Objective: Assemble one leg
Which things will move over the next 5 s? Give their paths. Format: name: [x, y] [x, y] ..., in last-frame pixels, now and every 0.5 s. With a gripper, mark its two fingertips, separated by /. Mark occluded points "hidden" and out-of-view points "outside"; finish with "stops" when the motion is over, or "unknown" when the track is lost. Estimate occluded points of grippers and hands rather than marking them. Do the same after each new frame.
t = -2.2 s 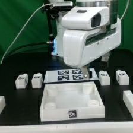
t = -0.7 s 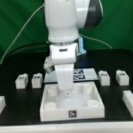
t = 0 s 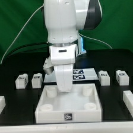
white square tabletop: [69, 103] [69, 103] [80, 105] [94, 107] [99, 109] stops
gripper: [67, 92]/[67, 88] [67, 90]/[67, 90] [68, 91]/[68, 90] [88, 95]/[88, 94] [94, 96]/[93, 95] [94, 98]/[93, 94] [94, 101]/[92, 91] [93, 101]/[92, 91] [106, 77]/[113, 71] [120, 69]/outside [116, 72]/outside

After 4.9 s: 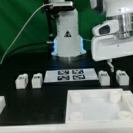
white table leg with tags: [122, 78] [122, 78] [122, 78] [122, 78] [123, 78] [124, 78] [125, 78] [125, 76] [124, 67] [127, 57] [130, 57]
gripper: [117, 71]/outside [114, 73]/outside [118, 72]/outside [116, 74]/outside [116, 76]/outside [119, 78]/outside [122, 78]/[130, 78] [122, 78]/[130, 78] [119, 65]/[129, 64] [121, 57]/[131, 55] [122, 56]/outside

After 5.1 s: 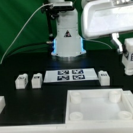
white table leg with tags: [130, 57] [124, 66] [123, 82] [127, 91] [126, 97] [125, 101] [124, 101] [123, 101] [123, 101] [124, 101] [124, 101]
gripper: [126, 52]/outside [118, 61]/[130, 59] [113, 77]/[126, 75] [121, 87]/outside [121, 93]/outside [119, 97]/[130, 95] [119, 98]/[131, 96] [113, 99]/outside [111, 102]/outside [115, 89]/outside [118, 90]/outside

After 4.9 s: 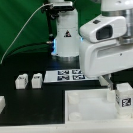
white table leg with tags: [124, 101] [123, 101] [124, 101] [126, 101] [125, 101] [126, 102] stops
gripper: [116, 89]/outside [113, 101]/outside [117, 102]/outside [121, 101]/outside [117, 99]/[129, 103] [120, 96]/[126, 103] [119, 95]/[127, 104] [112, 94]/outside [116, 95]/outside [124, 94]/outside [125, 93]/outside

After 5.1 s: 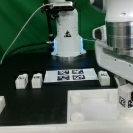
white square tabletop: [100, 109] [100, 109] [100, 109] [98, 109] [96, 109] [96, 109] [98, 109] [100, 109] stops
white table leg with tags: [127, 102] [127, 102] [124, 102] [123, 102] [122, 103] [123, 103] [124, 102] stops
gripper: [127, 93]/outside [132, 93]/outside [121, 94]/outside [115, 98]/outside [113, 101]/outside [111, 101]/outside [119, 98]/outside [123, 96]/outside [128, 96]/outside [117, 95]/outside [105, 100]/outside

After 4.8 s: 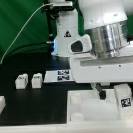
white table leg with tags: [124, 102] [124, 102] [125, 102] [127, 102] [128, 102] [128, 102] [128, 102] [127, 102] stops
gripper: [106, 99]/outside [109, 99]/outside [116, 98]/[130, 98] [121, 96]/[129, 100] [125, 96]/[127, 101] [119, 94]/outside [114, 98]/outside [122, 98]/outside [125, 96]/[132, 101] [124, 96]/[132, 103] [113, 96]/outside

